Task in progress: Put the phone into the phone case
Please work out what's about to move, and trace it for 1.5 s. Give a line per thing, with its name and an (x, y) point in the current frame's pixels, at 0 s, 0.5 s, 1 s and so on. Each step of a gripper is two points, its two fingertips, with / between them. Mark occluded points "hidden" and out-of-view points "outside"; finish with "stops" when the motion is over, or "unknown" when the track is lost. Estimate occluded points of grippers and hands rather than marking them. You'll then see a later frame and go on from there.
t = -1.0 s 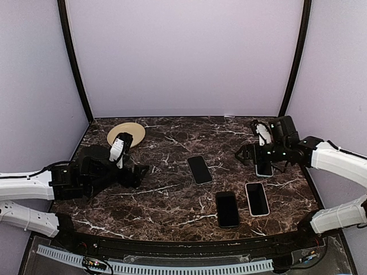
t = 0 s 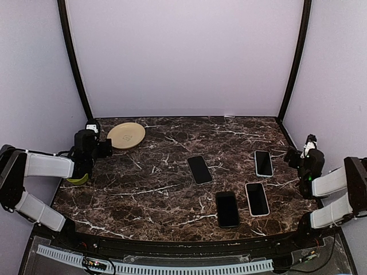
robot's left gripper: (87, 142)/(108, 141) (82, 148)/(102, 148) stops
robot's right gripper: (290, 146)/(308, 153) (287, 142)/(305, 146) (282, 143)/(299, 145) (279, 142)/(297, 144)

